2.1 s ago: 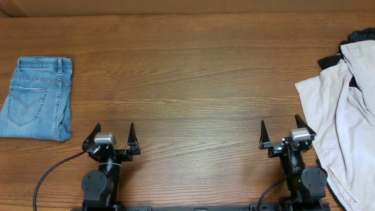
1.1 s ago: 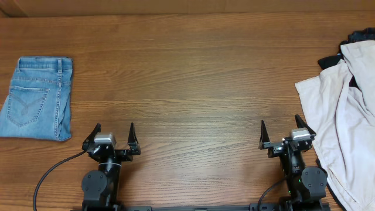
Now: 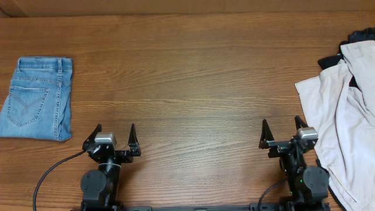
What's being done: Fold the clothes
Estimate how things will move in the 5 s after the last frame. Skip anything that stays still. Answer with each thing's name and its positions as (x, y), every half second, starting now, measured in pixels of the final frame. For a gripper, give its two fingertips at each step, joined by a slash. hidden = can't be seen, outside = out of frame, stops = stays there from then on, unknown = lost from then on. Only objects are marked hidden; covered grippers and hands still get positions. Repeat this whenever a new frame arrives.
beige shorts: (350, 120) (350, 120) (350, 120) (350, 120) (350, 120) (350, 120) (340, 111) (321, 100) (311, 95) stops
robot's left gripper: (102, 125)/(133, 125) (93, 118)/(127, 118) (101, 104)/(134, 104) (107, 102)/(138, 102) (110, 102)/(141, 101) (110, 100)/(141, 100) (110, 99)/(141, 99) (110, 96)/(141, 96) (114, 96)/(144, 96) stops
robot's right gripper: (265, 120)/(296, 117) (275, 100)/(309, 100) (266, 75)/(298, 78) (292, 82)/(321, 89) (292, 91)/(317, 96) (307, 95)/(307, 95) (308, 64)/(308, 64) (202, 36)/(233, 30) (246, 80)/(278, 77) (244, 124)/(273, 123) (256, 136)/(260, 136)

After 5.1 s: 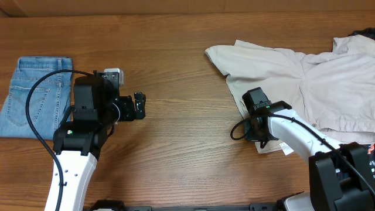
beige shorts: (311, 95) (274, 99) (237, 104) (223, 105) (223, 105) (178, 93) (167, 89) (167, 89) (166, 90) (165, 92) (162, 101)
robot's left gripper: (114, 98)/(144, 97) (114, 98)/(144, 97) (115, 101)/(144, 100) (123, 123)/(149, 119) (142, 126)/(144, 125) (91, 68)/(99, 65) (106, 109)/(133, 99) (130, 151)/(140, 147) (127, 154)/(127, 154) (117, 157)/(117, 157) (101, 161)/(102, 161)
robot's right gripper: (258, 136)/(258, 136) (215, 116)/(215, 116) (183, 115)/(210, 105) (232, 100)/(263, 101) (233, 100)/(264, 101) (233, 100)/(264, 101) (243, 97)/(273, 100) (252, 111)/(280, 116) (249, 120)/(272, 124) (256, 130)/(256, 130) (255, 155)/(255, 155)

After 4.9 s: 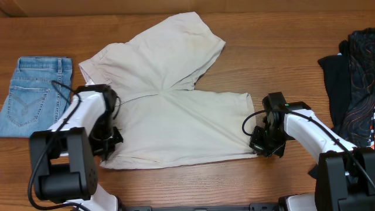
beige shorts: (163, 101) (160, 103) (158, 104) (156, 106) (156, 106) (156, 106) (160, 110) (167, 117) (170, 120) stops
robot's left gripper: (104, 160)/(105, 160) (98, 159)/(98, 159) (90, 158)/(90, 158) (81, 159)/(82, 158) (80, 158)/(81, 157) (80, 158)/(81, 157) (80, 158)/(81, 157) (81, 157)/(82, 156) (82, 155)/(83, 154) (90, 147)/(91, 147) (90, 147)/(91, 147)
robot's right gripper: (256, 154)/(256, 154) (250, 153)/(251, 153) (246, 134)/(256, 139) (234, 64)/(250, 66) (218, 66)/(232, 67) (216, 65)/(224, 66) (221, 72)/(221, 72) (247, 87)/(247, 87) (259, 93)/(266, 95) (244, 127)/(251, 129) (238, 144)/(244, 146)

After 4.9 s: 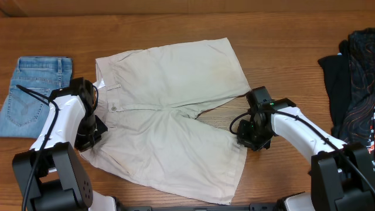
beige shorts: (169, 120) (169, 120) (170, 109) (171, 104) (171, 104) (171, 104) (171, 104) (176, 103) stops
robot's left gripper: (90, 147)/(91, 147) (90, 147)/(91, 147) (93, 140)/(94, 139) (101, 132)/(102, 131) (101, 134)/(102, 133) (100, 139)/(101, 138) (98, 144)/(98, 144) (83, 157)/(109, 143) (105, 168)/(129, 148) (112, 172)/(128, 154) (118, 168)/(118, 167)
robot's right gripper: (239, 144)/(245, 146) (236, 143)/(236, 143) (250, 94)/(250, 94) (246, 123)/(261, 128) (231, 156)/(244, 162) (225, 157)/(235, 162) (234, 159)/(234, 159) (253, 153)/(253, 153) stops

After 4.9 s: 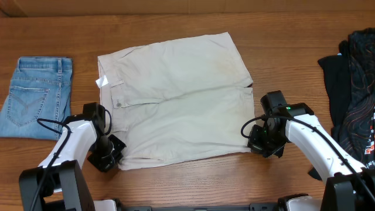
beige shorts: (177, 103) (177, 101) (175, 100) (178, 98) (176, 95) (173, 93) (169, 89) (168, 87) (164, 90) (161, 91) (161, 91)
robot's left gripper: (118, 165)/(119, 165) (113, 161)/(114, 160) (110, 156)/(112, 155) (110, 125)/(111, 124) (108, 112)/(109, 111) (103, 111)/(104, 111) (97, 104)/(97, 104) (89, 106)/(90, 105) (87, 103)/(89, 101) (70, 111)/(89, 88) (82, 84)/(82, 84)
robot's right gripper: (254, 152)/(254, 152) (264, 142)/(265, 142) (275, 101)/(275, 101) (252, 65)/(253, 65) (236, 55)/(237, 55) (227, 52)/(227, 52) (228, 37)/(228, 37) (224, 32)/(224, 32) (217, 43)/(217, 42) (206, 47)/(229, 44) (224, 68)/(247, 73)

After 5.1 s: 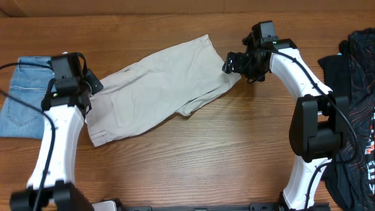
beige shorts: (161, 91) (161, 91) (156, 91) (156, 91) (158, 92) (169, 101) (187, 104) stops
robot's left gripper: (86, 84)/(86, 84) (93, 91)/(93, 91) (91, 101)/(95, 99) (93, 102)/(97, 99) (93, 103)/(98, 100) (103, 101)/(113, 95) (117, 97)/(127, 93) (117, 97)/(127, 93) (117, 97)/(127, 93) (118, 97)/(128, 93) (99, 79)/(124, 71)
robot's right gripper: (223, 70)/(245, 75) (223, 71)/(245, 77) (223, 75)/(246, 80) (222, 71)/(243, 77) (226, 75)/(231, 76) (252, 97)/(252, 97) (271, 101)/(276, 103) (248, 60)/(265, 61) (237, 69)/(237, 69) (247, 61)/(257, 63) (258, 61)/(274, 64)

